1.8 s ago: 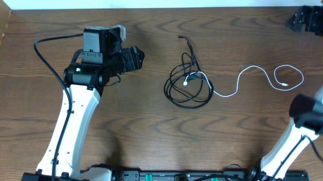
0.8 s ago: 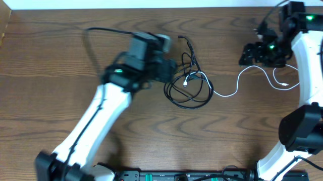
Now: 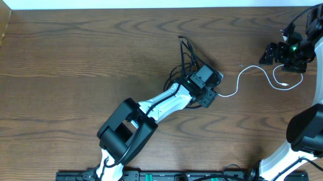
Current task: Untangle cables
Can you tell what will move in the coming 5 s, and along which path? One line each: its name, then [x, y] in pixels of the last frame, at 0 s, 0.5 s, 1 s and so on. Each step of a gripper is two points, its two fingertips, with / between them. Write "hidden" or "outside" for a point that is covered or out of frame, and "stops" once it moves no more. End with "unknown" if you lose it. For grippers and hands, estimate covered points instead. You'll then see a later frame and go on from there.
white cable: [251, 80] [251, 80] [251, 80] [244, 76] [226, 75] [226, 75] [224, 76] [222, 77] [221, 76] [242, 66] [282, 50]
long black cable: [188, 87] [188, 87] [187, 84] [184, 78] [180, 82] [180, 83] [179, 83] [179, 82] [179, 83] [183, 81] [186, 79]
short black cable: [189, 75] [189, 75] [188, 74] [188, 69] [188, 76] [188, 77] [188, 77] [188, 76] [188, 76] [195, 72] [202, 66]
robot's left gripper: [203, 91]/[213, 99] [203, 94]/[212, 101] [208, 97]/[209, 98] [198, 79]/[199, 80] [179, 70]/[180, 70] [180, 71]/[181, 71] [175, 68]/[176, 68] [174, 67]/[175, 67] [174, 67]/[175, 67] [174, 67]/[175, 67] [170, 66]/[170, 66]
robot's right gripper: [260, 62]/[281, 68] [260, 62]/[281, 68] [260, 62]/[281, 68] [246, 59]/[265, 62] [211, 52]/[225, 45] [198, 62]/[211, 53] [203, 68]/[216, 60] [190, 80]/[198, 72] [189, 80]/[191, 79] [225, 51]/[225, 51] outside

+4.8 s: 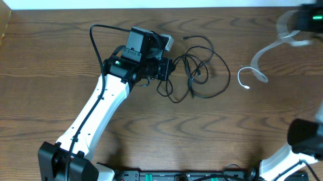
white cable: [273, 53] [296, 46] [320, 39] [309, 39] [309, 43] [310, 46] stops
long black cable: [188, 79] [183, 79] [179, 78] [179, 78] [179, 78] [176, 75] [162, 70] [157, 65] [154, 57] [140, 60] [127, 72]
short black cable: [203, 66] [200, 66] [197, 66] [197, 66] [197, 66] [196, 65] [184, 64] [181, 64] [180, 68] [163, 76] [142, 89]
robot's left gripper: [174, 67]/[174, 67] [162, 64]/[163, 65] [160, 63]/[161, 63] [161, 63]/[161, 63] [160, 63]/[161, 63] [158, 61]/[159, 61] [142, 56]/[143, 56] [138, 41]/[139, 41] [135, 21]/[136, 21] outside outside
robot's right gripper: [304, 16]/[304, 16] outside outside outside [319, 10]/outside [286, 17]/[306, 28] [232, 25]/[253, 26] [208, 32]/[230, 29] [203, 38]/[225, 34] [195, 42]/[216, 37] [187, 46]/[207, 40]

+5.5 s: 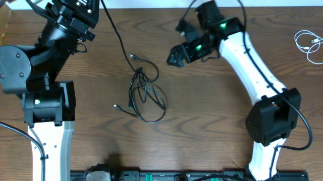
long black cable: [131, 75] [132, 75] [135, 75] [135, 74] [136, 73] [146, 63] [159, 56] [179, 59] [190, 61] [174, 70] [171, 72]
short black cable: [147, 87] [148, 85] [152, 80] [153, 80] [158, 78] [195, 49] [210, 34] [222, 33] [226, 35] [201, 41] [196, 43]
robot's left gripper: outside outside outside [112, 1]/[112, 1] [105, 13]/[105, 13] [76, 43]/[77, 42] [67, 56]/[68, 55] [77, 68]/[85, 64] [95, 56]/[105, 53] [136, 51]/[144, 51] [164, 53]/[172, 54]
robot's right gripper: [166, 63]/[183, 56] [159, 66]/[173, 59] [158, 67]/[171, 60] [152, 77]/[164, 70] [183, 73]/[183, 73] [225, 19]/[225, 19] outside outside outside [207, 7]/[207, 7] [206, 8]/[206, 8]

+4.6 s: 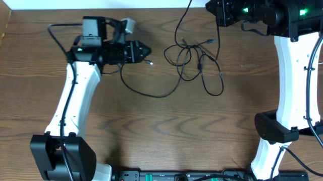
long black cable: [171, 72] [171, 73] [167, 74] [160, 75] [154, 74] [156, 73] [158, 77] stops
short black cable: [196, 42] [196, 43] [195, 43] [192, 42] [190, 41] [196, 46] [204, 55] [207, 58] [206, 58] stops
robot's left gripper: [143, 51]/[151, 50] [167, 56]/[175, 56] [178, 65]/[183, 65] [172, 59]/[173, 59] [156, 50]/[157, 50] [119, 31]/[120, 31] [55, 29]/[56, 29] [120, 39]/[121, 38] [148, 54]/[151, 54] stops
robot's right gripper: [207, 7]/[207, 7] [206, 9]/[206, 9] [206, 9]/[206, 9] [212, 12]/[212, 12] [228, 23]/[228, 23] [237, 49]/[237, 49] [251, 55]/[251, 56] [228, 41]/[248, 43] [208, 36]/[225, 37] [192, 52]/[203, 53] [192, 53]/[192, 53]

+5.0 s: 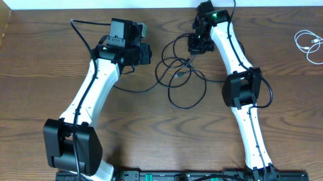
long black cable: [159, 79] [168, 71] [172, 68] [191, 70] [196, 71] [196, 71] [195, 71] [189, 70] [170, 59] [141, 42] [129, 42]
short black cable: [204, 59] [196, 57] [195, 54] [231, 48] [241, 46] [242, 45] [242, 44] [241, 45] [232, 43] [210, 44] [188, 64]
robot's left gripper: [148, 54]/[151, 54] [148, 54]/[151, 54] [146, 55]/[153, 55] [155, 57]/[167, 58] [177, 68]/[189, 71] [182, 82]/[194, 86] [181, 81]/[193, 85] [186, 83]/[187, 83] [145, 42]/[146, 42] [93, 7]/[94, 7] [87, 6]/[88, 5]
robot's right gripper: [192, 53]/[192, 53] [197, 21]/[197, 21] [214, 11]/[214, 11] [286, 5]/[286, 5] [287, 11]/[287, 11] [287, 12]/[287, 12] [287, 12]/[287, 12] [288, 14]/[288, 14] [293, 18]/[293, 18] [280, 36]/[280, 36] [250, 36]/[265, 39]

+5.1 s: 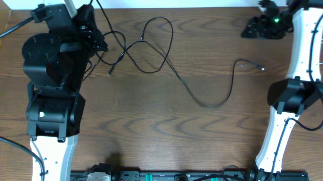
long black cable: [129, 44] [129, 46] [129, 47] [130, 48] [143, 54] [158, 57] [167, 57] stops
short black cable: [184, 70] [182, 72] [182, 72] [182, 68] [190, 58] [201, 58] [221, 69] [263, 69] [297, 58] [305, 65] [308, 69]
robot's left gripper: [90, 7]/[92, 7] [93, 8]/[95, 8] [94, 9]/[95, 9] [95, 12]/[96, 12] [109, 26]/[110, 26] [108, 32]/[109, 32] [111, 38]/[112, 38] stops
robot's right gripper: [241, 35]/[257, 36] [197, 44]/[210, 35] [161, 49]/[167, 31] [151, 42]/[151, 42] [187, 8]/[187, 8] [209, 28]/[209, 28] [211, 30]/[211, 30] outside outside outside [317, 30]/outside

